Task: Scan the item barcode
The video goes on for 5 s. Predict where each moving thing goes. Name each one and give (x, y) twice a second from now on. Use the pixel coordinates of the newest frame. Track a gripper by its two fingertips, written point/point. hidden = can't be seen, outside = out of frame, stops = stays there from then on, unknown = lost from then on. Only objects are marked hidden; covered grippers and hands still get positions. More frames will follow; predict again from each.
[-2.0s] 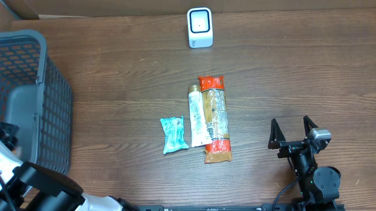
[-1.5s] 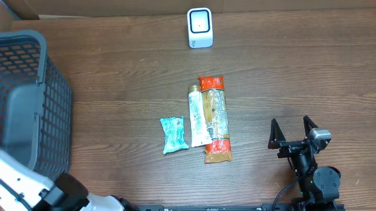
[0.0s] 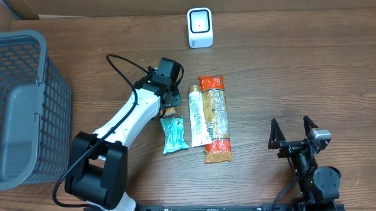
robot's left gripper: (162, 101)/(170, 99) (144, 88)/(174, 86) (61, 53)/(101, 45) (42, 60)/(79, 51) stops
robot's right gripper: (274, 120)/(304, 117) (274, 120)/(304, 117) (274, 120)/(304, 117) (274, 120)/(304, 117) (274, 120)/(304, 117) (274, 120)/(304, 117) (274, 120)/(304, 117) (274, 120)/(304, 117) (260, 128)/(288, 118) (253, 116)/(278, 107) (240, 98)/(262, 99)

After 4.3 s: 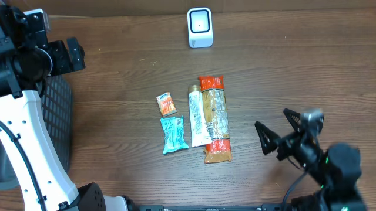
spaghetti pack with red ends: (215, 119) (215, 119) (215, 119) (215, 119) (212, 119) (208, 120) (218, 120) (228, 122) (222, 127) stops
white tube with gold cap: (199, 116) (199, 116) (199, 116) (199, 116) (195, 116) (188, 117) stops
teal packet: (174, 135) (174, 135) (174, 135) (174, 135) (174, 135) (171, 135) (166, 135) stops
robot's right gripper: (257, 123)/(284, 110) (245, 97)/(270, 95) (231, 106)/(250, 109) (215, 108)/(232, 110) (209, 108)/(226, 113) (209, 112)/(210, 112) (228, 111)/(230, 111) (222, 114)/(223, 114) (208, 119)/(227, 116) (205, 121)/(220, 119) (217, 107)/(240, 107)

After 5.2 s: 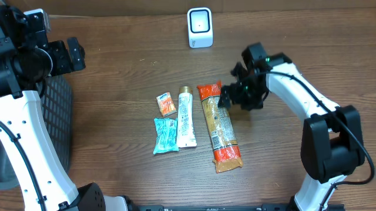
spaghetti pack with red ends: (220, 127) (214, 128) (209, 129) (212, 127) (219, 109) (221, 86) (226, 81) (229, 58) (225, 24) (213, 19) (201, 15)
robot's right gripper: (219, 109)/(241, 109) (209, 116)/(228, 117) (211, 121)/(215, 123) (213, 123)/(214, 124) (221, 94)/(221, 95) (226, 77)/(226, 78) (230, 79)/(231, 79) (226, 51)/(228, 51) (215, 10)/(216, 9) (195, 9)/(196, 8) (189, 13)/(189, 12)

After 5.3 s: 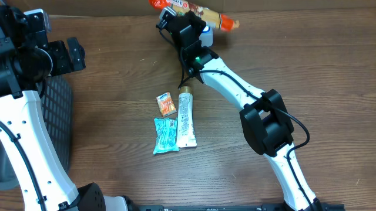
spaghetti pack with red ends: (194, 12) (237, 39) (277, 69) (290, 91) (298, 100) (302, 105) stops
white tube with gold cap: (186, 117) (186, 117) (186, 117) (186, 117) (186, 117) (186, 117) (186, 117) (186, 117) (190, 118) (194, 118) (203, 103)
robot's right gripper: (191, 16)/(191, 15) (214, 37)/(215, 36) (280, 65)/(281, 65) (298, 87)/(299, 87) (310, 91)/(312, 95) (299, 80)/(308, 91) (218, 91)/(233, 93) (188, 116)/(202, 117) (186, 121)/(190, 122) (195, 121)/(196, 121) (211, 94)/(211, 94)

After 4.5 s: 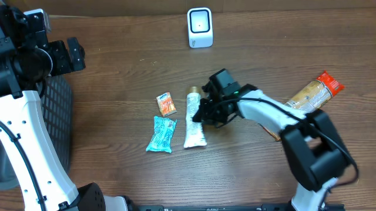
white tube with gold cap: (194, 118) (203, 103) (211, 89) hidden hidden hidden (214, 13) (215, 17) (221, 28) (250, 47) (279, 65)
robot's right gripper: (195, 121)/(196, 121) (211, 94)/(211, 94) (213, 96)/(213, 96) (211, 62)/(212, 62) (216, 28)/(216, 28) (219, 17)/(219, 16) (218, 19)/(218, 19) (220, 21)/(220, 21) (221, 35)/(221, 35) (263, 38)/(263, 38) (280, 73)/(280, 74)

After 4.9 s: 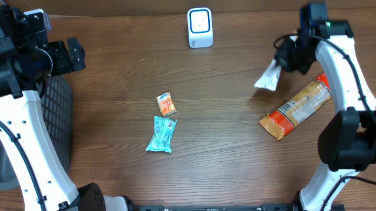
small orange packet: (166, 104) (166, 104) (166, 104) (166, 104) (166, 104) (166, 104) (166, 104) (166, 105) (172, 100) (191, 77) (208, 57)
spaghetti pack with red ends: (302, 106) (305, 108) (308, 111) (311, 113) stops
white tube with gold cap: (278, 62) (286, 75) (294, 87) (300, 97) stops
robot's right gripper: (279, 64)/(279, 64) (293, 95)/(293, 95) (296, 92)/(309, 104) (289, 66)/(305, 78) (201, 75)/(221, 74) (174, 92)/(190, 88) (169, 97)/(184, 91) (165, 105)/(176, 100) (170, 109)/(171, 109) (198, 70)/(198, 70) (219, 56)/(219, 56)

